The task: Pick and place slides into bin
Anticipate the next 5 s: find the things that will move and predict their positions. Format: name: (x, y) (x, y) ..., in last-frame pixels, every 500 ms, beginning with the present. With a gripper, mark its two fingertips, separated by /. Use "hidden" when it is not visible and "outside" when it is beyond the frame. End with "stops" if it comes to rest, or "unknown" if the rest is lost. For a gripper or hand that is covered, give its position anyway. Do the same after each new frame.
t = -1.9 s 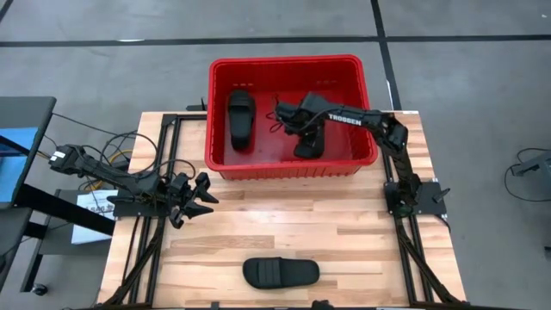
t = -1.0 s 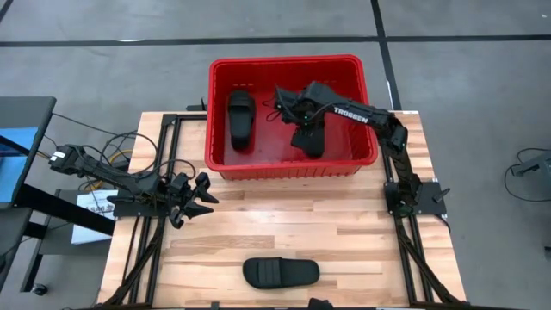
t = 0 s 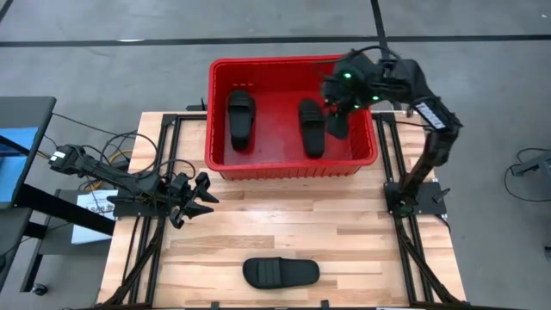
robot's right gripper: (319, 118)/(322, 107) (319, 166)/(317, 155) (324, 209)/(321, 198) (326, 225)/(325, 215) (318, 243)/(319, 233) (319, 254)/(321, 245) (322, 268)/(323, 259) (331, 269)/(324, 261) (332, 261)/(323, 258) (323, 269)/(315, 266) (322, 275)/(313, 273)

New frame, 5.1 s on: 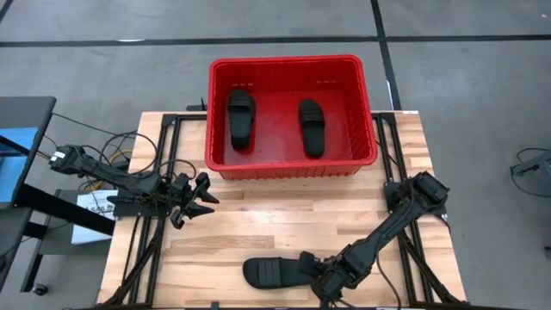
black slide sandal: (281, 272) (281, 272) (281, 271) (282, 263) (285, 254) (282, 239) (277, 224) (270, 210) (264, 192) (264, 159) (271, 131)
robot's right gripper: (321, 275)/(313, 272) (319, 274)/(311, 272) (317, 272)/(316, 272) (315, 271)/(315, 271) (317, 263)/(317, 263) (316, 249)/(316, 249) (308, 243)/(308, 243) (304, 235)/(304, 235) (295, 219)/(295, 219) (289, 194)/(289, 194) (287, 165)/(287, 165)

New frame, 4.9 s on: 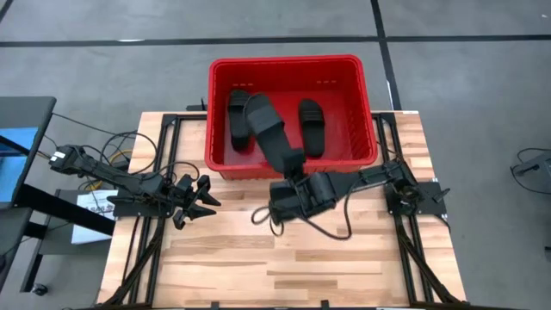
black slide sandal: (269, 133) (282, 124) (296, 115) (309, 107) (310, 106) (311, 108) (311, 109) (312, 106) (311, 110) (311, 115) (311, 118)
robot's right gripper: (287, 170)/(287, 170) (289, 152)/(289, 152) (300, 132)/(300, 132) (309, 120)/(309, 120) (311, 115)/(311, 115) (318, 126)/(318, 126) (317, 125)/(317, 125) (317, 119)/(317, 119) (314, 126)/(314, 126) (312, 130)/(312, 130) (310, 135)/(310, 135)

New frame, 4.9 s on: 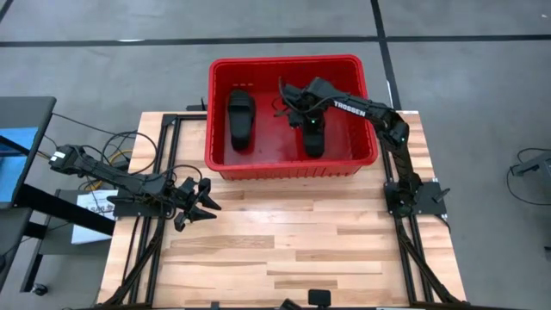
robot's left gripper: (221, 209)/(216, 216) (221, 209)/(216, 216) (221, 209)/(216, 216) (221, 210)/(216, 217) (221, 210)/(217, 217) (221, 210)/(217, 217) (221, 210)/(217, 217) (221, 210)/(217, 217) (220, 209)/(216, 216) (203, 196)/(196, 203) (196, 186)/(189, 194)
robot's right gripper: (311, 135)/(311, 135) (310, 136)/(310, 135) (310, 136)/(310, 134) (309, 138)/(309, 132) (307, 140)/(308, 130) (308, 142)/(309, 130) (313, 141)/(314, 130) (309, 132)/(310, 120) (305, 118)/(308, 104) (319, 116)/(323, 101) (362, 114)/(363, 95)

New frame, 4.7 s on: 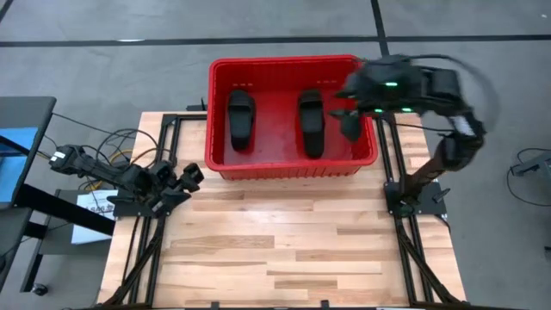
robot's left gripper: (198, 189)/(191, 196) (190, 190)/(183, 199) (202, 199)/(195, 207) (211, 210)/(206, 218) (213, 204)/(209, 212) stops
robot's right gripper: (325, 112)/(331, 97) (381, 121)/(379, 100) (384, 162)/(379, 144) (386, 207)/(375, 191) (365, 216)/(356, 202) (357, 219)/(349, 205) stops

